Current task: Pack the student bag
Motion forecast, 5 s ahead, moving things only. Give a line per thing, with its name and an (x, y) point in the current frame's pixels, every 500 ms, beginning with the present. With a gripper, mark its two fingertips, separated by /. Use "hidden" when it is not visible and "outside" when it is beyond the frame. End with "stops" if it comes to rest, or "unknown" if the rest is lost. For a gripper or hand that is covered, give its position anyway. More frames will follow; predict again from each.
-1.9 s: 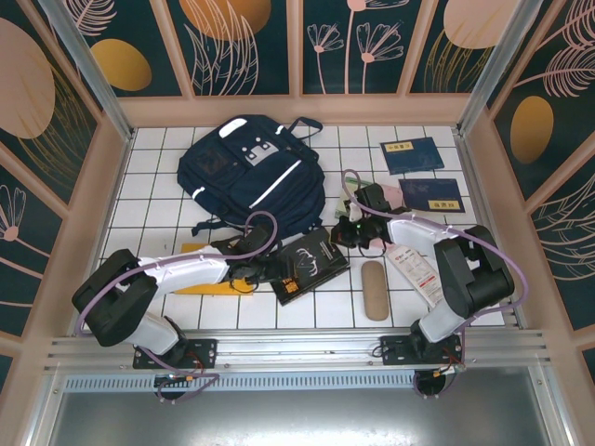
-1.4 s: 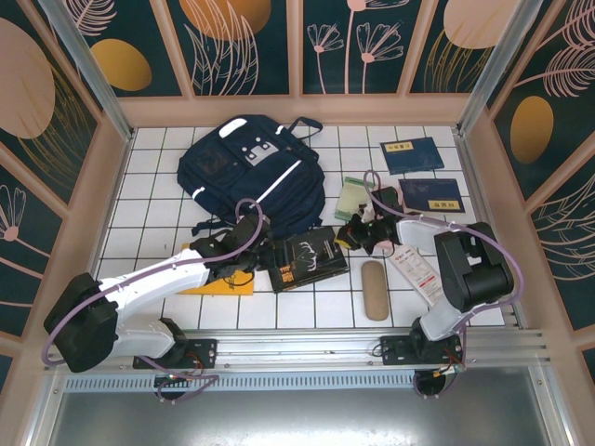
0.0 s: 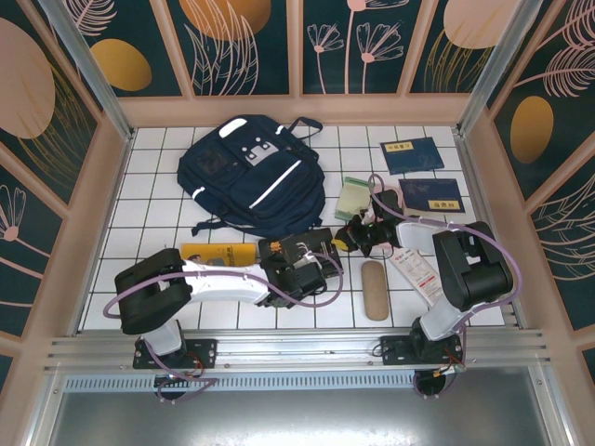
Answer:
black book with orange title: (299, 256) (298, 248) (297, 245) (301, 248) (316, 246) (335, 228) (346, 222) (348, 221) (349, 220) (350, 219) (361, 209)
robot's left gripper: (276, 263)/(294, 286) (284, 267)/(286, 270) (285, 265)/(286, 268) (287, 267)/(289, 270) (290, 243)/(309, 266) (260, 173)/(285, 172) (276, 158)/(295, 153) (285, 171)/(299, 164) (293, 173)/(301, 168) (294, 173)/(295, 173) (292, 157)/(293, 157)
robot's right gripper: (333, 241)/(334, 241) (333, 234)/(340, 244) (329, 227)/(339, 249) (319, 241)/(320, 245) (332, 239)/(334, 242) (348, 220)/(351, 222) (359, 215)/(362, 217) (360, 213)/(364, 215) (361, 213)/(364, 215) (362, 213)/(365, 215) (374, 204)/(377, 207)

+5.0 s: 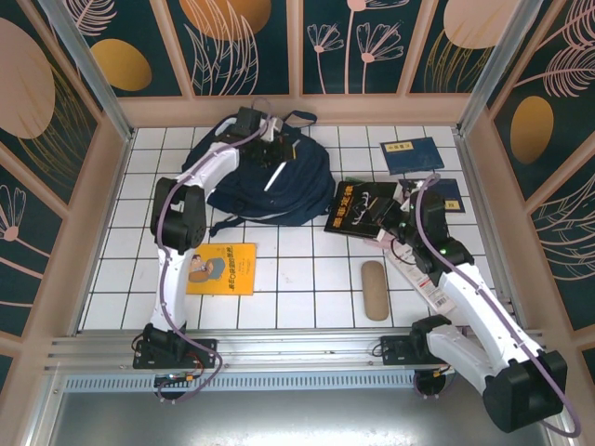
navy backpack: (259, 170) (265, 161) (266, 161) (267, 160) (267, 158) (268, 156) (267, 168) (264, 174) stops
black book with orange title: (361, 209) (348, 191) (320, 165) hidden hidden hidden hidden hidden hidden hidden hidden
robot's left gripper: (292, 156)/(293, 156) (272, 113)/(272, 113) (272, 115)/(272, 114) (266, 106)/(266, 105) (263, 104)/(263, 104) (259, 104)/(259, 103) (276, 123)/(277, 122) (266, 159)/(282, 151) (195, 251)/(214, 228) (193, 303)/(207, 276) (193, 305)/(208, 278)
robot's right gripper: (374, 204)/(377, 206) (364, 186)/(366, 189) (344, 156)/(346, 160) (296, 149)/(297, 152) (267, 145)/(277, 158) (297, 129)/(311, 144) (326, 157)/(343, 169) (302, 195)/(322, 200) (237, 226)/(255, 221) (229, 249)/(246, 242) (232, 268)/(245, 262)

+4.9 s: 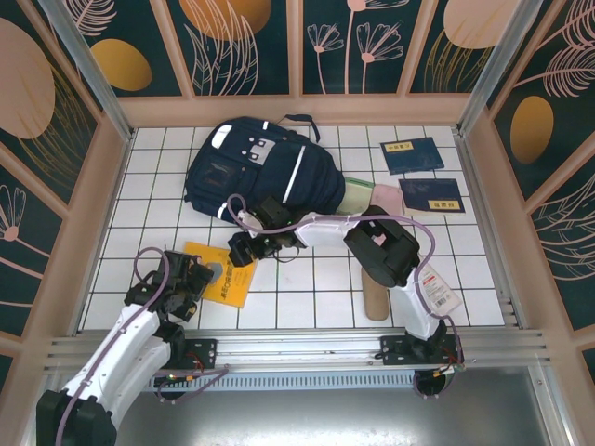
yellow picture book: (214, 273) (211, 277) (209, 279) (215, 275) (227, 262) (236, 248) (237, 245) (236, 239) (229, 220) (223, 201) (222, 188)
robot's left gripper: (193, 305)/(208, 278) (193, 304)/(210, 280) (194, 303)/(210, 280) (193, 300)/(211, 277) (199, 278)/(215, 255) (216, 263)/(226, 242) (219, 248)/(221, 241) (215, 240)/(216, 237) (213, 220)/(215, 217) (204, 202)/(205, 199) (207, 192)/(207, 189)
robot's right gripper: (232, 263)/(246, 256) (232, 273)/(242, 271) (221, 271)/(228, 272) (227, 271)/(229, 271) (253, 250)/(254, 251) (253, 244)/(254, 245) (255, 239)/(255, 240) (255, 234)/(262, 243) (264, 219)/(283, 231) (265, 211)/(277, 229) (249, 203)/(256, 225)

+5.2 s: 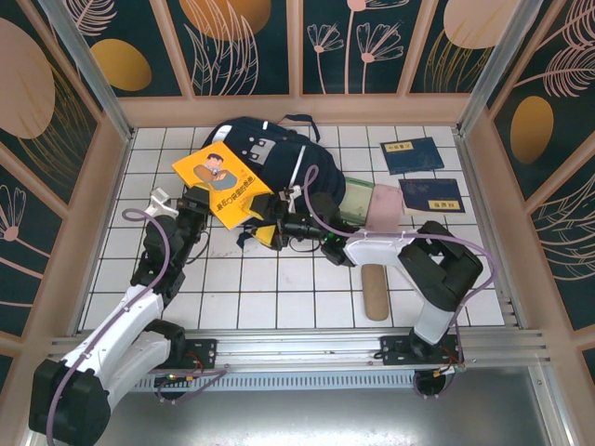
yellow picture book: (223, 184) (221, 183) (227, 187) (245, 189) (306, 189) (332, 190) (343, 191) (344, 190) (342, 188) (337, 187) (337, 183)
robot's left gripper: (205, 189)/(205, 186) (206, 187)/(206, 184) (208, 191)/(209, 187) (216, 199)/(220, 188) (257, 146)/(279, 137) (304, 172)/(321, 165) (309, 174)/(317, 164) (309, 178)/(314, 170) (308, 173)/(308, 172) (301, 176)/(301, 174) (299, 175)/(300, 173)
robot's right gripper: (245, 208)/(253, 230) (245, 197)/(246, 207) (250, 195)/(250, 200) (260, 194)/(261, 197) (326, 188)/(329, 190) (355, 196)/(356, 198) (363, 195)/(363, 198) (364, 196)/(364, 199) (364, 189)/(365, 197) (368, 185)/(366, 193) (358, 193)/(358, 194)

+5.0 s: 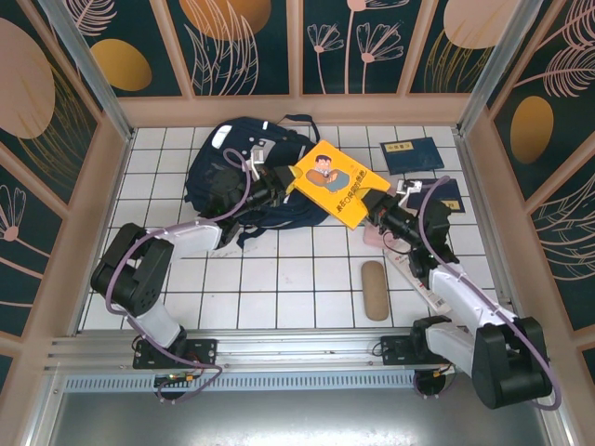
navy backpack: (264, 173) (264, 173) (264, 173) (264, 173) (264, 173) (267, 177) (272, 184) (276, 189) (274, 189) (269, 186) (263, 185)
yellow picture book: (337, 183) (363, 191) (379, 198) (379, 203) (378, 202) (362, 201) (337, 200) (322, 200) hidden hidden hidden
robot's left gripper: (299, 175)/(300, 173) (288, 148)/(303, 140) (295, 167)/(307, 160) (300, 170)/(309, 163) (302, 169)/(302, 169) (293, 149)/(293, 149) (280, 139)/(280, 139) (283, 146)/(283, 146) (280, 145)/(281, 145) (264, 140)/(265, 140) (260, 140)/(261, 140)
robot's right gripper: (358, 193)/(358, 194) (380, 199)/(382, 202) (390, 200)/(393, 202) (389, 207)/(392, 210) (390, 206)/(393, 209) (392, 203)/(395, 205) (359, 200)/(361, 202) (320, 198)/(322, 200) (273, 189)/(276, 191) (266, 183)/(282, 194) (290, 190)/(307, 199)

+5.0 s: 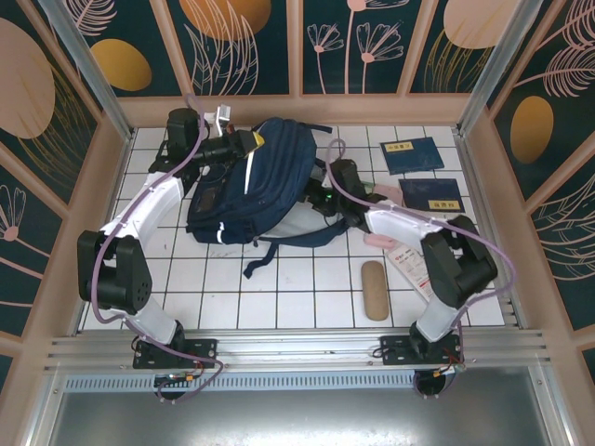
navy backpack: (263, 185) (251, 185) (236, 197) (234, 198) (232, 199) (231, 200) stops
dark blue notebook with yellow label: (432, 196) (432, 196) (432, 196) (423, 198) (401, 202) (379, 206) (368, 207) (364, 207) (361, 206) (366, 195) (371, 187)
pink pencil case: (383, 216) (383, 216) (383, 216) (375, 218) (353, 222) (332, 226) (321, 228) (317, 228) stops
small green notebook: (355, 201) (355, 201) (355, 201) (346, 202) (324, 206) (303, 210) (291, 212) (287, 212) hidden hidden hidden
robot's left gripper: (260, 141)/(260, 140) (241, 141)/(241, 141) (236, 157)/(236, 156) (239, 158)/(240, 158) (241, 160)/(241, 160) (241, 162)/(241, 161) (241, 164)/(241, 163) (247, 170)/(248, 169) (247, 171)/(249, 169) (233, 165)/(246, 157) (254, 154)/(275, 149)
robot's right gripper: (291, 190)/(308, 199) (375, 167)/(392, 181) (443, 163)/(458, 182) (446, 177)/(461, 193) (430, 175)/(442, 189) (391, 194)/(402, 208) (389, 200)/(400, 216) (386, 191)/(393, 206) (383, 200)/(385, 204) (390, 188)/(390, 188) (370, 157)/(371, 158)

